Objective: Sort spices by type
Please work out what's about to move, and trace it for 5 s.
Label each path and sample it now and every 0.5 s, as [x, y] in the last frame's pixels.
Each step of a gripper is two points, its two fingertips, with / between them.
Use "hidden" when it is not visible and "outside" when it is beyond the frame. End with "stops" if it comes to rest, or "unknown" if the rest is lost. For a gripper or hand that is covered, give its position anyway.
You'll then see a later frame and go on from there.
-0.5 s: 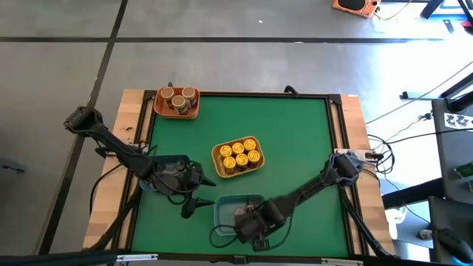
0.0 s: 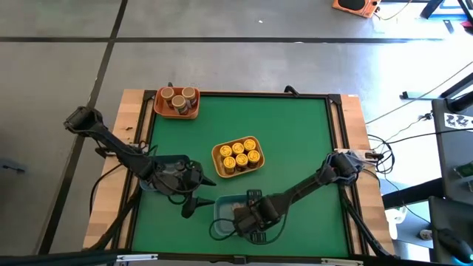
robot's left gripper: [216, 186]/[215, 202] [216, 186]/[215, 202] [216, 186]/[215, 202] [218, 180]/[217, 190] [213, 163]/[213, 163] [204, 150]/[204, 150] [194, 149]/[194, 149] [189, 148]/[189, 148] [186, 146]/[186, 146] stops
robot's right gripper: [251, 222]/[251, 212] [250, 225]/[250, 213] [250, 228]/[248, 211] [266, 208]/[264, 195] [276, 181]/[276, 173] [282, 160]/[282, 155] [288, 153]/[288, 152] [293, 148]/[293, 148] [296, 147]/[296, 147] [297, 152]/[297, 152] [297, 152]/[297, 152]

